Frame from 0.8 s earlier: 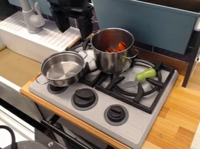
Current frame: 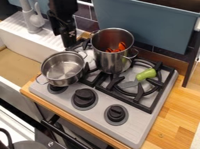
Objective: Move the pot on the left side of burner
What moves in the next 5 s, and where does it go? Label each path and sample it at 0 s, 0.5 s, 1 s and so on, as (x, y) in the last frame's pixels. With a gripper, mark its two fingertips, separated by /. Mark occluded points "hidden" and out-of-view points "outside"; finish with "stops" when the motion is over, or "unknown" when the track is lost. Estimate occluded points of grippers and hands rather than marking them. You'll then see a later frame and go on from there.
shallow steel pot: (62, 68) (62, 68) (62, 68) (62, 68) (62, 69) (59, 65) (63, 58) (71, 51) (76, 48) (77, 48) (77, 49)
black robot gripper: (57, 35)/(71, 47) (50, 44)/(59, 58) (54, 51)/(59, 65) (60, 55)/(62, 61) (61, 57)/(62, 60) (57, 53)/(58, 56) (59, 48)/(60, 50) (63, 43)/(64, 46) (65, 41)/(67, 44) (67, 43)/(69, 45) (64, 41)/(75, 47)

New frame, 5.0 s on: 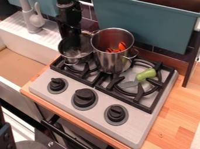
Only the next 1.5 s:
black robot gripper: (64, 41)/(75, 47) (61, 37)/(74, 44) (58, 33)/(73, 41) (56, 30)/(72, 39)

